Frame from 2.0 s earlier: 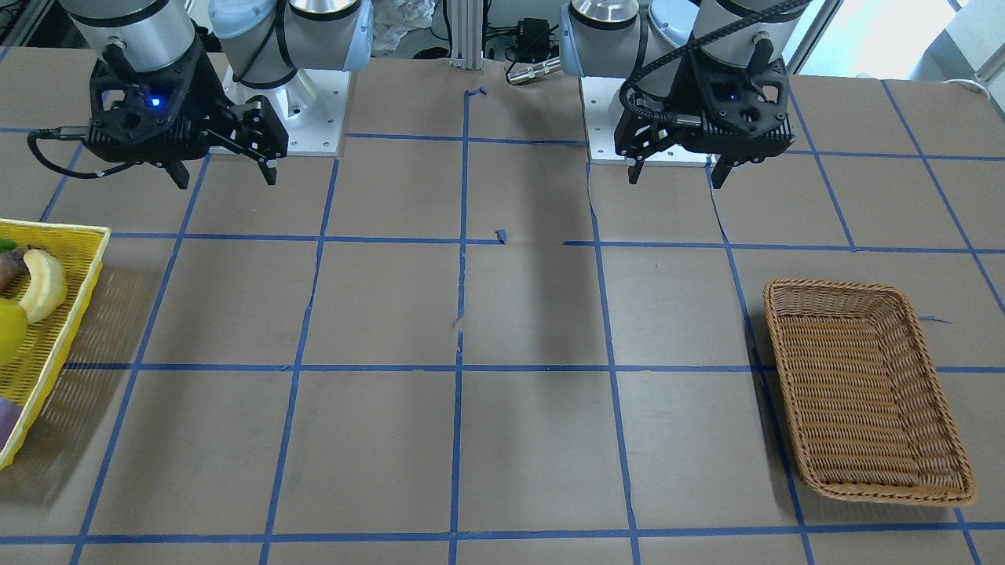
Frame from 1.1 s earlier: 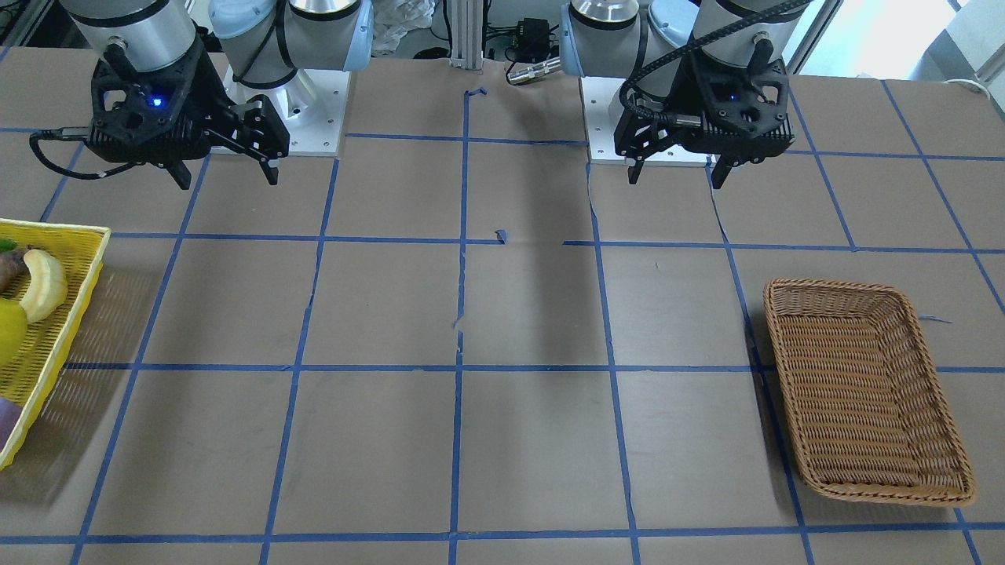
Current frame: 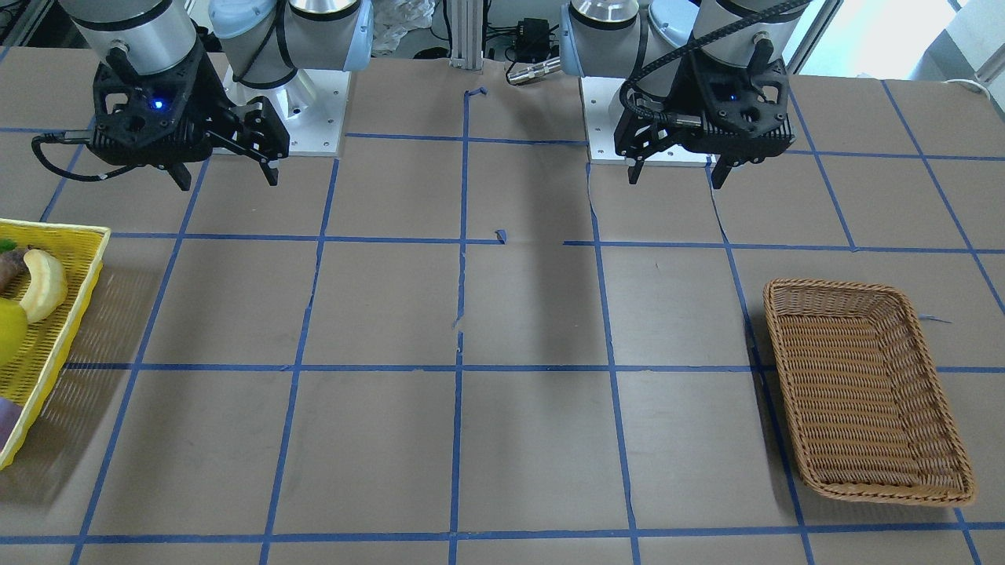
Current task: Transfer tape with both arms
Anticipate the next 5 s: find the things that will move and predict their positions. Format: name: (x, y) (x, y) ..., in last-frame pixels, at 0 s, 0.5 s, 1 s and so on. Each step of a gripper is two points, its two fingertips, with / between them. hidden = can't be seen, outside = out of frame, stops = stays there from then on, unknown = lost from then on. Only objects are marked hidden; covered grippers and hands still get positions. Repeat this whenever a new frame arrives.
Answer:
yellow tape roll: (3, 331) (3, 331) (3, 331) (3, 331) (3, 331) (3, 334) (3, 339) hidden hidden hidden (279, 366)
robot's right gripper: (273, 181)/(192, 186) (271, 182)/(191, 186) (232, 194)/(148, 195) (82, 221)/outside outside (7, 323)/outside (24, 330)/outside (5, 327)/outside outside (92, 324)/(76, 325) (283, 350)/(266, 349)

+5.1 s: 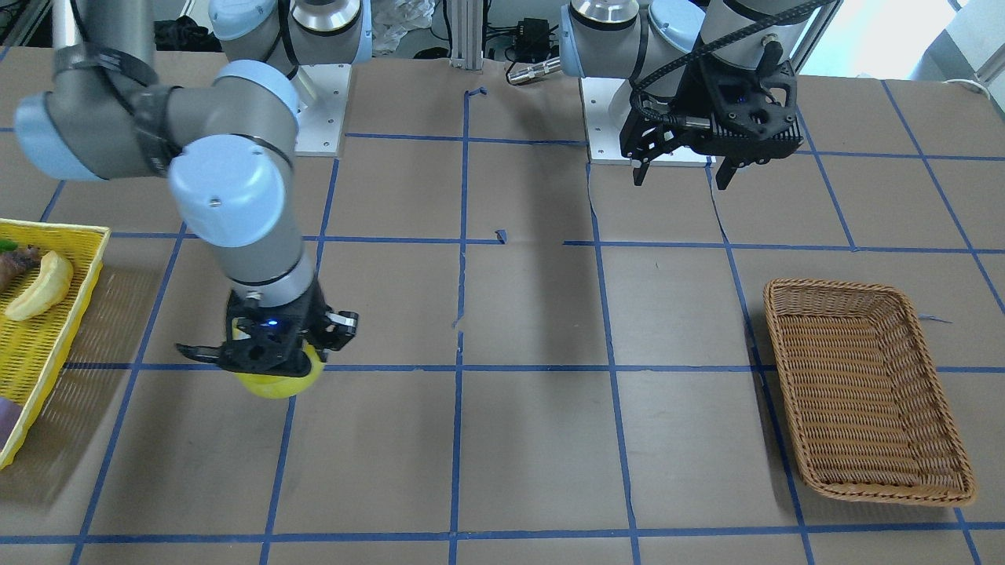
yellow tape roll: (279, 366) (404, 384) (443, 382) (458, 379) (459, 378) (460, 377) (460, 377) (465, 375) (472, 372) (479, 369) (617, 356)
robot's left gripper: (714, 185)/(639, 182) (714, 185)/(639, 181) (714, 185)/(639, 181) (714, 185)/(639, 181) (709, 195)/(635, 191) (663, 250)/(596, 258) (543, 310)/(488, 333) (500, 336)/(452, 363) (491, 344)/(464, 357) (511, 355)/(499, 359) (658, 344)/(644, 345)
robot's right gripper: (315, 355)/(299, 354) (448, 380)/(434, 378) (501, 388)/(487, 386) (504, 373)/(475, 369) (469, 346)/(404, 337) (340, 304)/(264, 301) (273, 241)/(190, 244) (271, 231)/(188, 234) stops

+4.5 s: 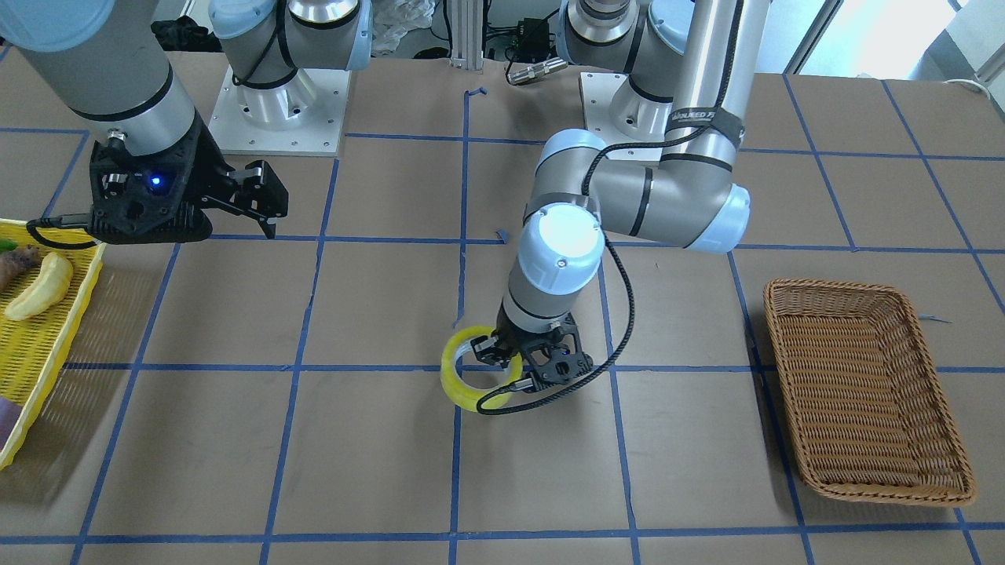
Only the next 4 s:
yellow tape roll: (479, 369) (625, 355) (771, 342) (848, 341) (841, 355) (834, 369) stops
robot's left gripper: (516, 355)/(504, 359) (668, 342)/(654, 343) (845, 326)/(830, 323) (887, 365)/(873, 362) (881, 377)/(853, 369) (880, 359)/(827, 344) (785, 286)/(725, 278) (678, 234)/(605, 233) (668, 216)/(593, 213)

